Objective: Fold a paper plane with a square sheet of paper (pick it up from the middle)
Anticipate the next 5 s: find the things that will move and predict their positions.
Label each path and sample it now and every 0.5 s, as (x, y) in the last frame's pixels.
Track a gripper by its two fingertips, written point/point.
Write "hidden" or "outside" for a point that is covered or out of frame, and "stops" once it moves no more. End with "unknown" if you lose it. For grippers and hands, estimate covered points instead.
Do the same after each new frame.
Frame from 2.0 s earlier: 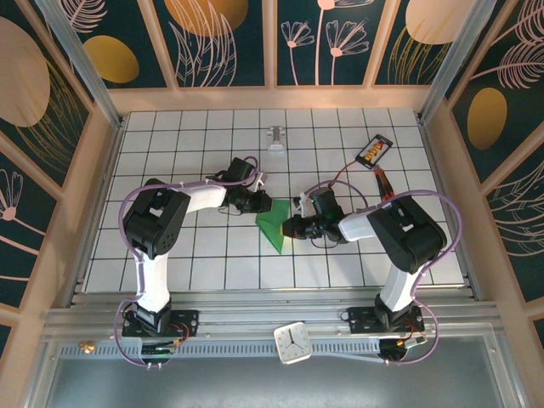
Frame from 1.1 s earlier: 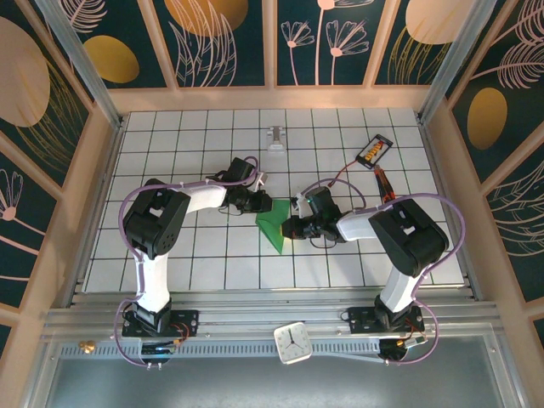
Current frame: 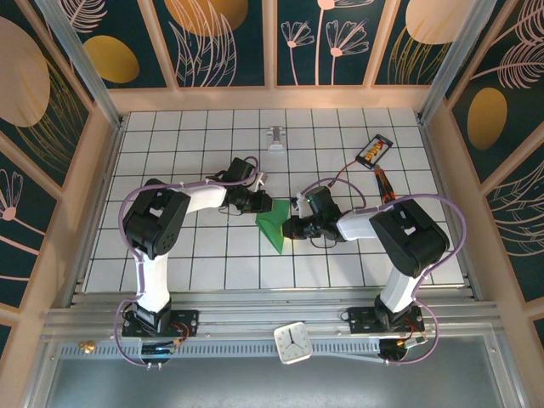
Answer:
robot's left gripper: (266, 208)/(270, 208) (266, 208)/(270, 208) (266, 208)/(270, 208) (266, 208)/(270, 208) (266, 208)/(270, 208) (265, 206)/(271, 206) (266, 194)/(268, 194) (277, 221)/(278, 221) (279, 245)/(280, 244) (283, 246)/(283, 246) (282, 250)/(282, 250)

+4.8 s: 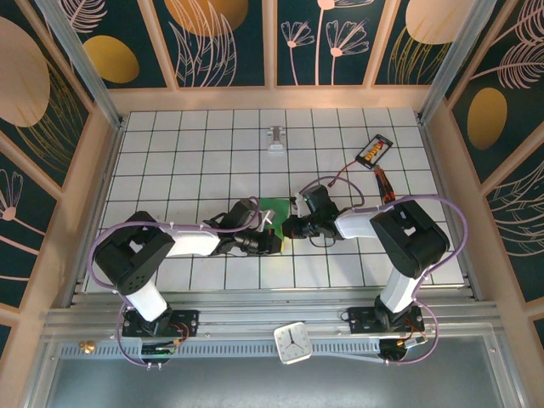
robot's left gripper: (282, 249)/(283, 249) (281, 252)/(281, 252) (281, 253)/(282, 253) (279, 255)/(279, 255) (282, 254)/(282, 254) (278, 244)/(278, 244) (278, 247)/(278, 247) (280, 249)/(280, 249) (282, 254)/(282, 254) (285, 256)/(286, 256) (278, 237)/(278, 237)

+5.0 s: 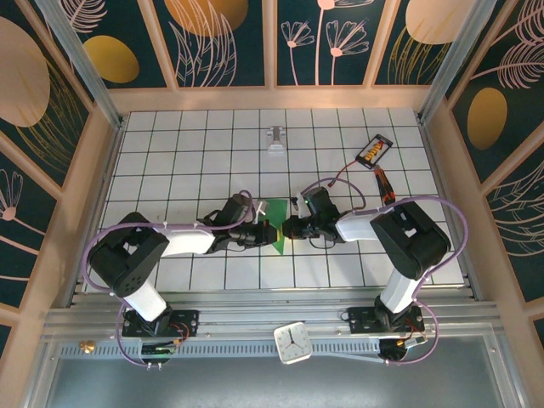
robot's left gripper: (278, 237)/(278, 237) (274, 240)/(274, 240) (274, 232)/(275, 232) (270, 230)/(270, 230) (268, 232)/(268, 232) stops
robot's right gripper: (283, 232)/(283, 232) (283, 232)/(283, 232) (283, 232)/(283, 232) (283, 232)/(283, 232) (283, 232)/(283, 232) (289, 231)/(293, 231) (274, 243)/(274, 242) (272, 249)/(272, 249) (277, 253)/(277, 253) (287, 260)/(288, 260) (277, 239)/(277, 239)

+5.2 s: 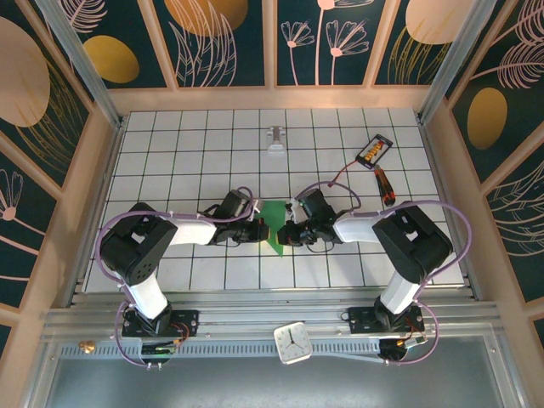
robot's right gripper: (277, 241)/(278, 241) (273, 246)/(273, 246) (276, 252)/(276, 252) (278, 254)/(278, 254) (277, 252)/(278, 252) (279, 253)/(279, 253) (279, 253)/(279, 253) (279, 254)/(280, 254) (279, 246)/(279, 247) stops

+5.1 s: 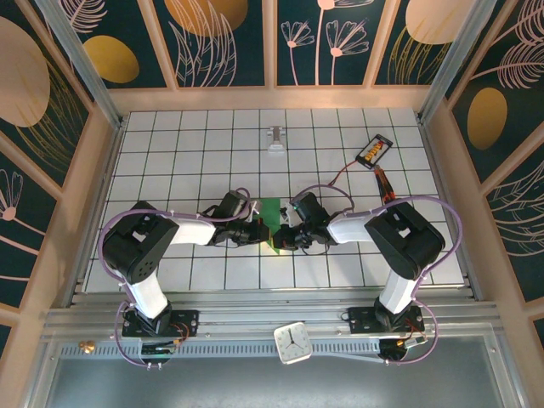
green folded paper: (268, 220) (268, 220) (268, 220) (271, 220) (275, 223) (278, 226) (278, 226) (277, 226) stops
robot's left gripper: (268, 236)/(269, 236) (264, 233)/(265, 232) (256, 227)/(257, 226) (247, 220)/(250, 218) (252, 220)/(257, 219) (272, 233)/(272, 233) (272, 237)/(273, 237) (271, 236)/(272, 236) (268, 232)/(269, 232) (261, 226)/(261, 226) (257, 222)/(257, 222)
robot's right gripper: (275, 246)/(275, 246) (275, 247)/(276, 247) (276, 246)/(277, 246) (278, 246)/(278, 246) (286, 250)/(286, 250) (282, 247)/(283, 247) (283, 247)/(283, 247) (283, 248)/(283, 248) (281, 246)/(281, 246) stops

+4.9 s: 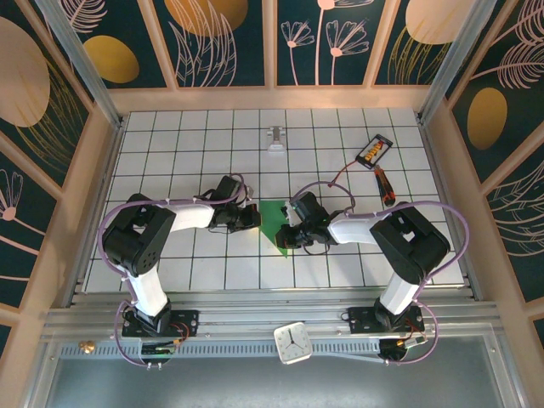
green folded paper: (273, 223) (277, 229) (281, 233) stops
robot's left gripper: (258, 222)/(258, 222) (243, 217)/(248, 215) (256, 234)/(265, 232) (259, 238)/(268, 234) (262, 241)/(271, 237) (264, 239)/(273, 235) (263, 238)/(271, 235) (262, 239)/(266, 238) (265, 238)/(266, 237) (266, 236)/(266, 236) (269, 233)/(270, 233)
robot's right gripper: (279, 245)/(279, 245) (283, 250)/(283, 250) (288, 242)/(288, 242) (292, 240)/(293, 240) (292, 239)/(293, 239) (292, 239)/(293, 239) (292, 239)/(293, 239) (292, 239)/(293, 239) (292, 239)/(293, 239) (295, 237)/(295, 237) (282, 238)/(289, 237)

